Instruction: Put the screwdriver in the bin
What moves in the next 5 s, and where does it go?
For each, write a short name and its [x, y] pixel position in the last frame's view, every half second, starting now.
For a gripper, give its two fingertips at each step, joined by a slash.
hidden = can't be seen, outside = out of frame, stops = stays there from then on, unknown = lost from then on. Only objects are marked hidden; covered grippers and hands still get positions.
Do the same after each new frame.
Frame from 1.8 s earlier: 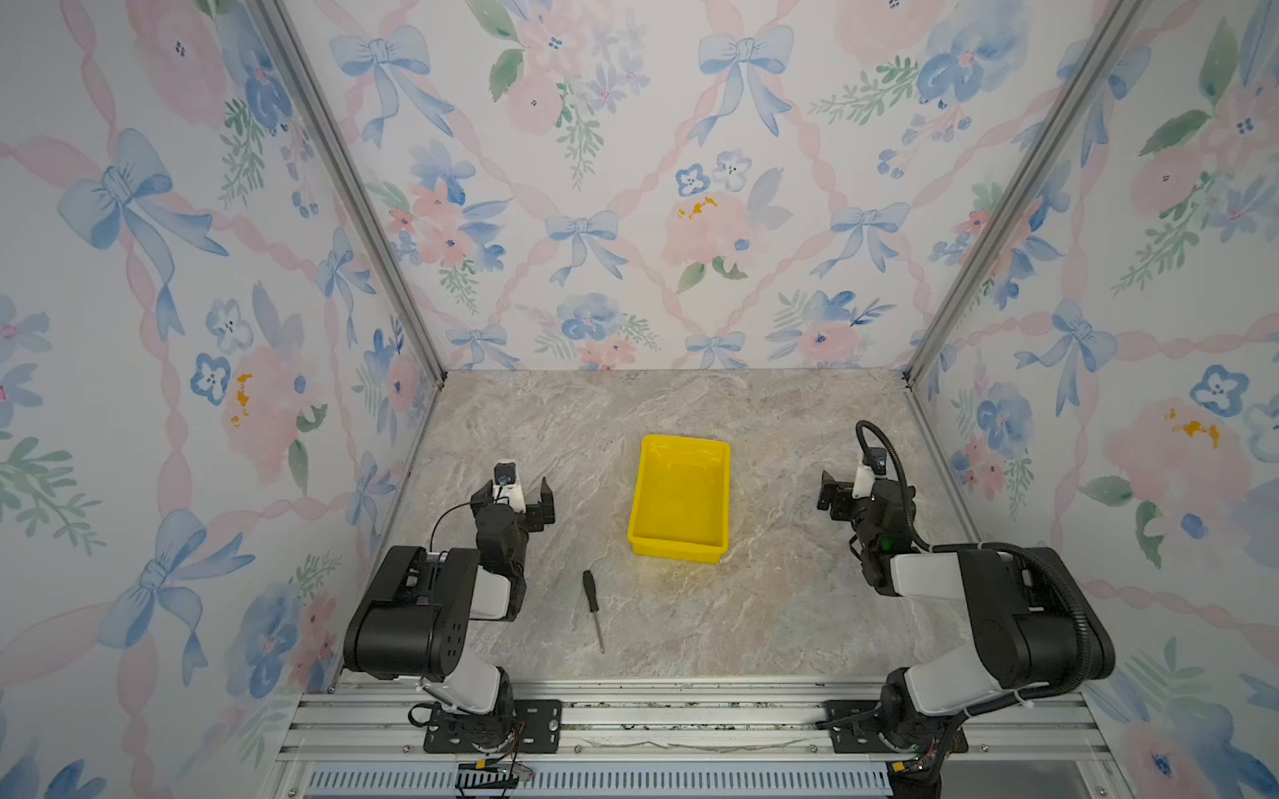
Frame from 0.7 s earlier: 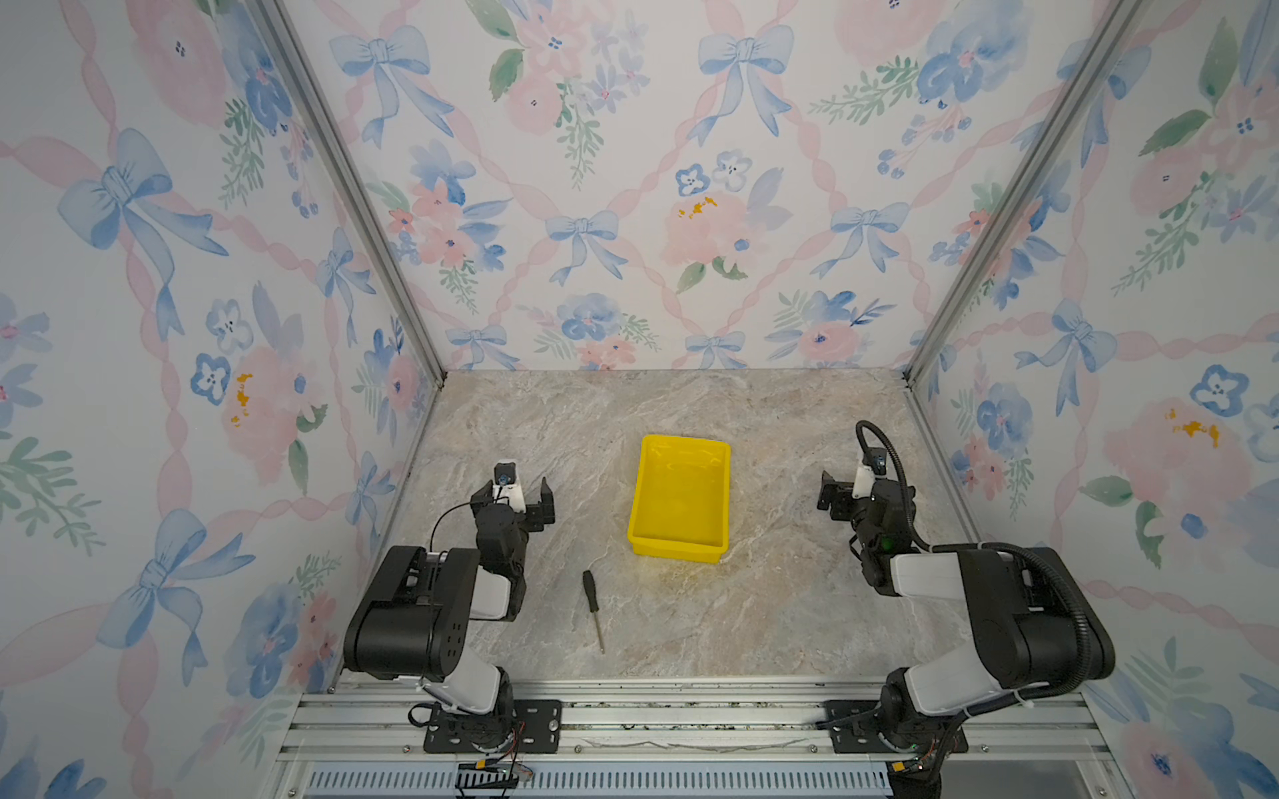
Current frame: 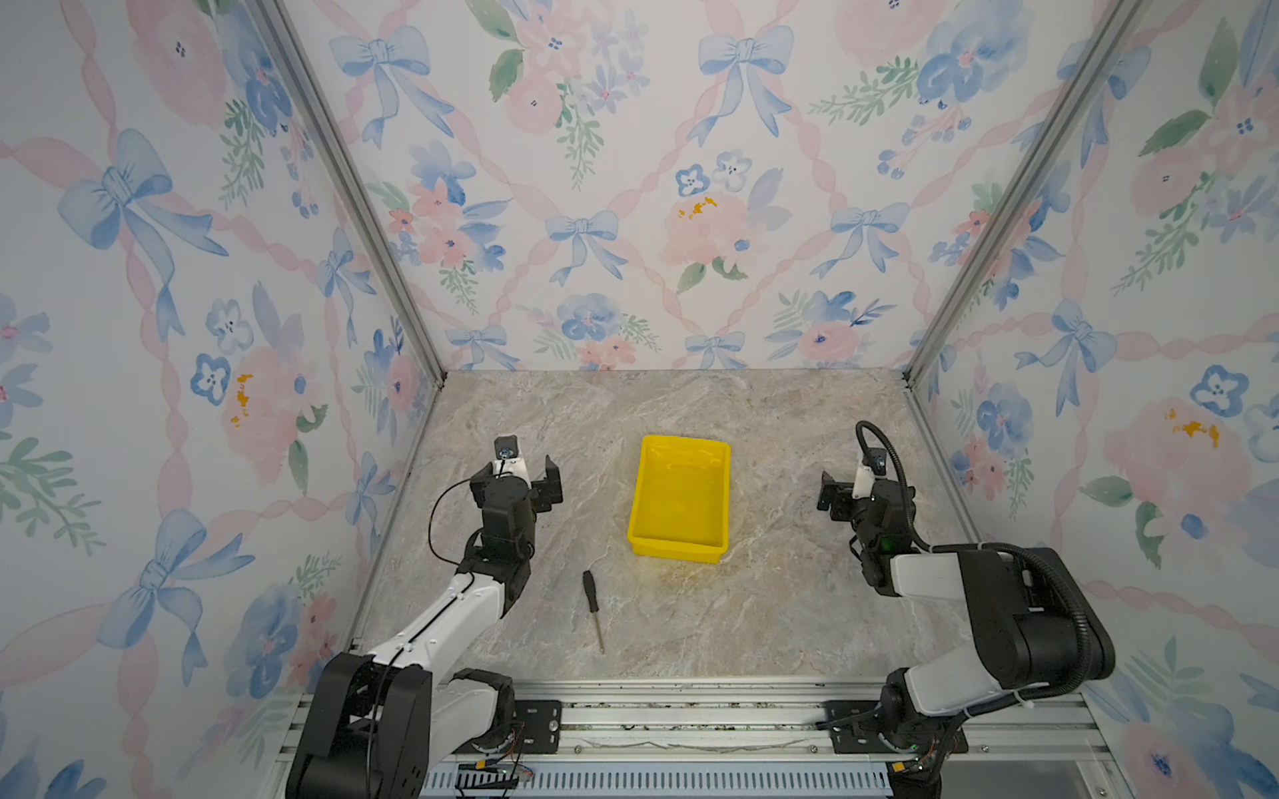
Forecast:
black-handled screwdriver: [594, 605] [594, 605] [594, 605] [594, 605] [594, 605] [594, 605] [594, 605] [597, 592] [622, 519] [664, 489] [676, 490]
robot's left gripper: [493, 464]/[546, 458] [523, 506]/[574, 490] [563, 561]/[614, 553] [566, 582]/[613, 575] [565, 588]/[608, 582] [571, 595]/[605, 591] [581, 595]/[597, 592] [587, 591]/[593, 590] [620, 500]/[626, 500] [670, 467]/[676, 467] [676, 479]/[682, 479]
robot's right gripper: [823, 474]/[871, 476] [823, 474]/[871, 476] [823, 474]/[871, 477] [823, 474]/[872, 477] [818, 451]/[872, 450] [746, 520]/[785, 486] [726, 578]/[751, 528] [723, 576]/[750, 528] [734, 534]/[769, 498] [747, 502]/[786, 475] [751, 499]/[792, 474]

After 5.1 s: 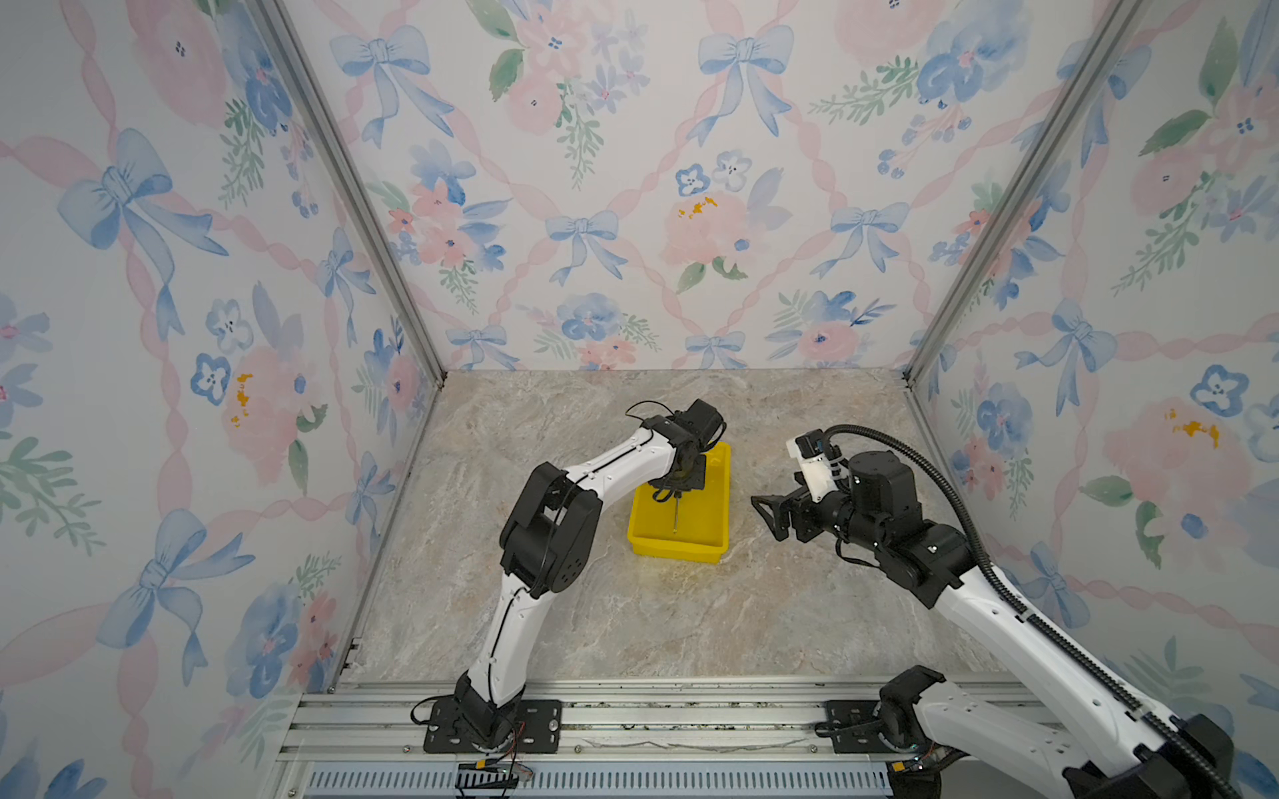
robot's left gripper: [676, 481]/[682, 481] [676, 484]/[686, 484] [669, 481]/[693, 482] [661, 472]/[709, 478] [589, 481]/[643, 486] [531, 496]/[586, 496] [516, 504]/[571, 505] [505, 517]/[559, 519] [494, 517]/[548, 515] [479, 529]/[531, 521] [479, 512]/[530, 504]
robot's right gripper: [753, 499]/[795, 476] [768, 497]/[811, 476] [781, 496]/[825, 472] [782, 501]/[826, 482] [798, 490]/[848, 483] [846, 501]/[904, 505] [841, 507]/[900, 507] [829, 514]/[886, 511] [840, 532]/[896, 533] [840, 535]/[895, 536] [828, 515]/[880, 515]

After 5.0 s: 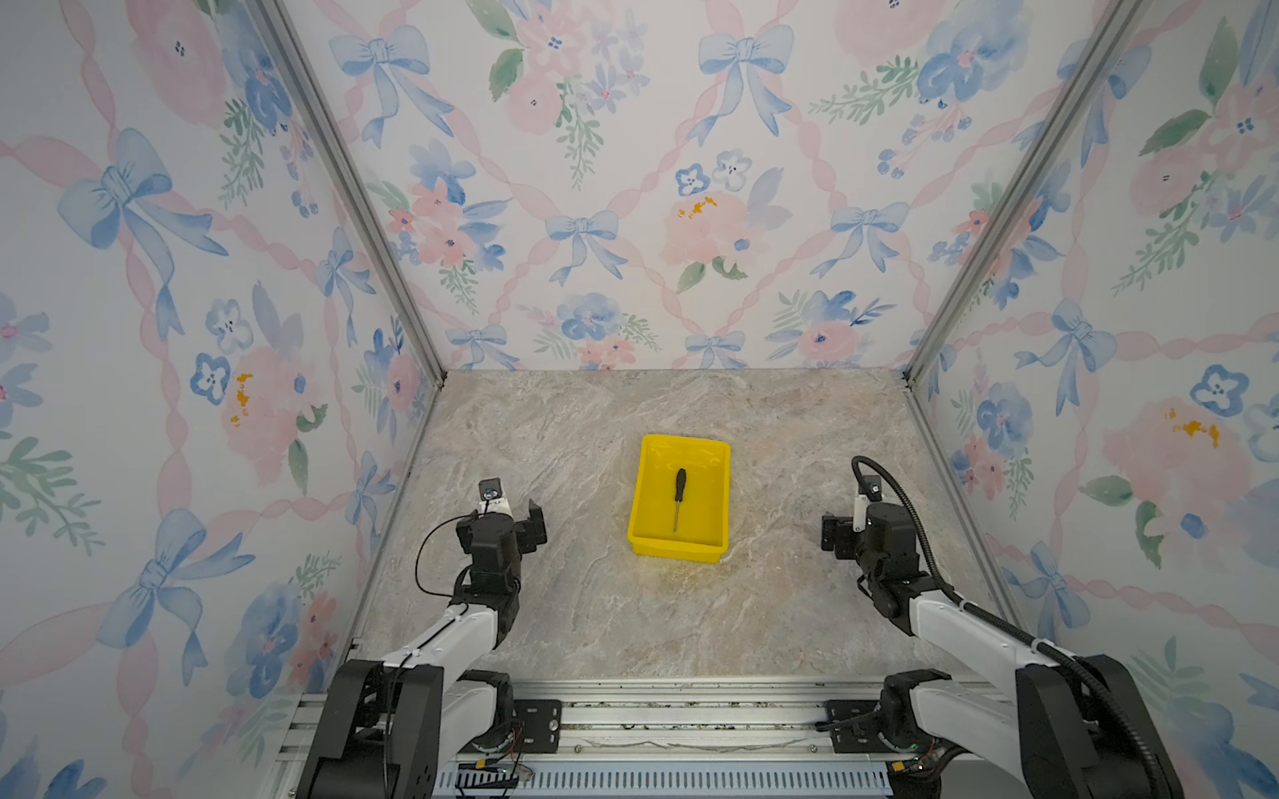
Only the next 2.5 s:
robot's left gripper: [479, 512]/[530, 504] [488, 495]/[538, 490] [493, 485]/[543, 483] stops
robot's right gripper: [828, 515]/[880, 515] [821, 480]/[871, 481] stops

